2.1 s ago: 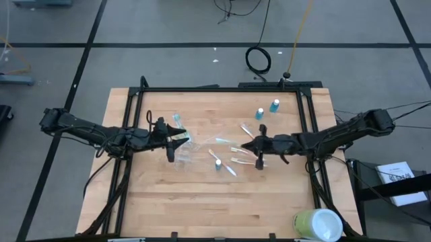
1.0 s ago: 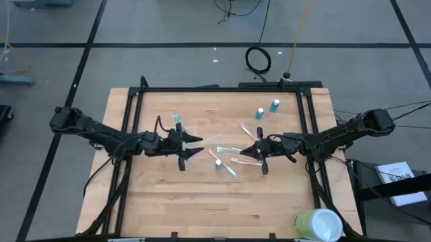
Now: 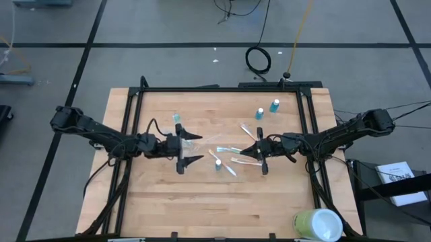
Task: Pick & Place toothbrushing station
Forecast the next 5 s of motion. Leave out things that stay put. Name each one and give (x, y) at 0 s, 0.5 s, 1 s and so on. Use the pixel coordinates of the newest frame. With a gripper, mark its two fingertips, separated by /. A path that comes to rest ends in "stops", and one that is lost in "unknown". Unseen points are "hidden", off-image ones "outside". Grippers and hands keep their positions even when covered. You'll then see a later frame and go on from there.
robot's left gripper: (203, 138)/(204, 156) (215, 141)/(217, 159) (220, 141)/(221, 160) (221, 140)/(222, 158) (221, 141)/(222, 157) (221, 143)/(222, 154) (221, 145)/(222, 152) (221, 146)/(222, 151) stops

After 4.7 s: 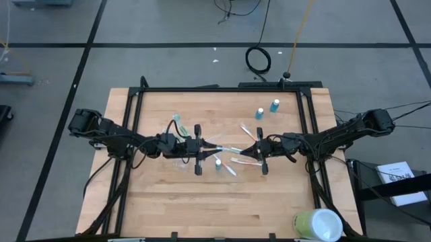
green and white toothbrush: (234, 151) (234, 151) (232, 149) (217, 141) (190, 131) (180, 129) (180, 132) (181, 134) stops
robot's left gripper: (221, 148)/(222, 150) (222, 150)/(222, 151) (221, 149)/(221, 150) (207, 134)/(207, 135) (177, 118)/(177, 118) (171, 122)/(172, 122) (170, 124)/(171, 125) (176, 128)/(177, 129) (179, 131)/(180, 132) (180, 131)/(181, 132) (177, 128)/(182, 132)
robot's right gripper: (240, 153)/(240, 153) (240, 154)/(240, 151) (245, 157)/(244, 144) (249, 157)/(247, 145) stops

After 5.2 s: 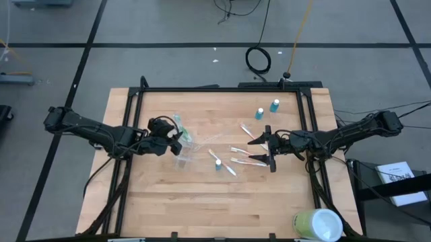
orange and white toothbrush: (255, 138) (255, 138) (255, 138) (255, 138) (255, 138) (255, 138) (254, 140) (254, 147) (255, 152) (256, 147) (256, 147)
orange and white toothbrush: (249, 154) (249, 154) (249, 154) (249, 154) (249, 154) (249, 154) (249, 154) (249, 156) (252, 157) (260, 151) (260, 151)
robot's left gripper: (176, 126)/(183, 132) (178, 119)/(184, 126) (189, 133)/(193, 143) (181, 134)/(185, 144) (181, 141)/(182, 151) (182, 136)/(184, 146) stops
robot's right gripper: (249, 156)/(248, 144) (249, 156)/(248, 144) (249, 156)/(248, 145) (252, 153)/(254, 142) (254, 146)/(258, 137) (253, 139)/(259, 131) (246, 137)/(252, 130) (244, 156)/(245, 148) (254, 168)/(256, 161) (260, 154)/(264, 147) (257, 164)/(259, 154)

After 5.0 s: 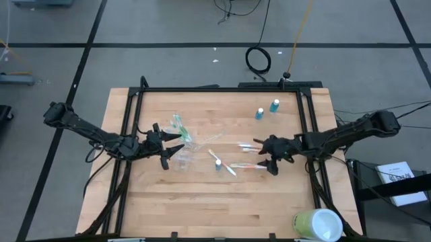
orange and white toothbrush: (260, 151) (260, 151) (260, 151) (260, 151) (253, 150) (244, 151) (243, 155) (241, 158) stops
robot's left gripper: (182, 136)/(184, 145) (182, 136)/(184, 145) (182, 136)/(184, 145) (182, 136)/(184, 145) (182, 136)/(184, 145) (184, 135)/(186, 145) (199, 143)/(200, 153) (220, 149)/(221, 161) (224, 148)/(225, 160) (226, 149)/(226, 161) (231, 152)/(231, 164)
robot's right gripper: (257, 164)/(259, 154) (270, 160)/(272, 152) (274, 158)/(276, 151) (274, 157)/(275, 154) (269, 156)/(269, 155) (250, 152)/(250, 151) (246, 157)/(246, 156) (243, 160)/(243, 159) stops

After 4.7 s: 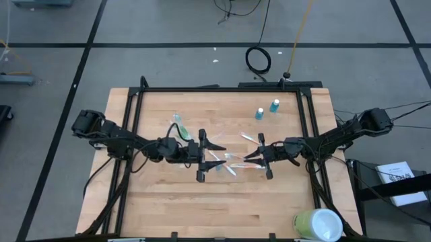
orange and white toothbrush: (241, 158) (241, 158) (241, 158) (241, 158) (231, 159) (214, 159) (197, 159) (181, 156) (174, 156) (175, 157) (177, 158)
robot's left gripper: (226, 149)/(226, 161) (233, 151)/(233, 163) (232, 152)/(232, 164) (232, 155)/(232, 161) (232, 156)/(232, 160) (223, 154)/(223, 156) (192, 151)/(193, 152) (174, 147)/(175, 148) (169, 147)/(169, 148) (172, 149)/(172, 150) (175, 150)/(176, 151)
robot's right gripper: (243, 160)/(243, 159) (243, 160)/(243, 159) (243, 160)/(243, 159) (243, 160)/(243, 159) (244, 162)/(243, 157) (249, 163)/(247, 151) (257, 160)/(255, 149) stops

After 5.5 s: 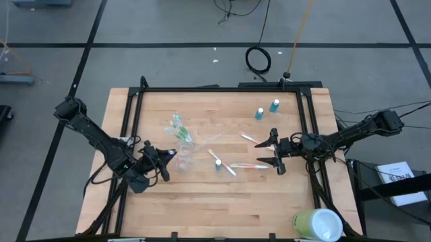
orange and white toothbrush: (249, 166) (249, 166) (249, 166) (249, 166) (249, 166) (249, 166) (249, 166) (249, 165) (247, 164) (244, 162) (242, 161)
robot's left gripper: (176, 150)/(177, 152) (174, 145)/(179, 154) (170, 140)/(176, 149) (173, 143)/(178, 153) (175, 141)/(180, 151) (178, 139)/(183, 149) stops
robot's right gripper: (256, 158)/(255, 147) (256, 159)/(255, 147) (256, 159)/(254, 148) (256, 159)/(254, 148) (258, 148)/(261, 140) (254, 167)/(255, 157) (259, 171)/(259, 161) (259, 169)/(260, 164) (259, 168)/(259, 166) (257, 168)/(257, 167) (246, 159)/(246, 157)

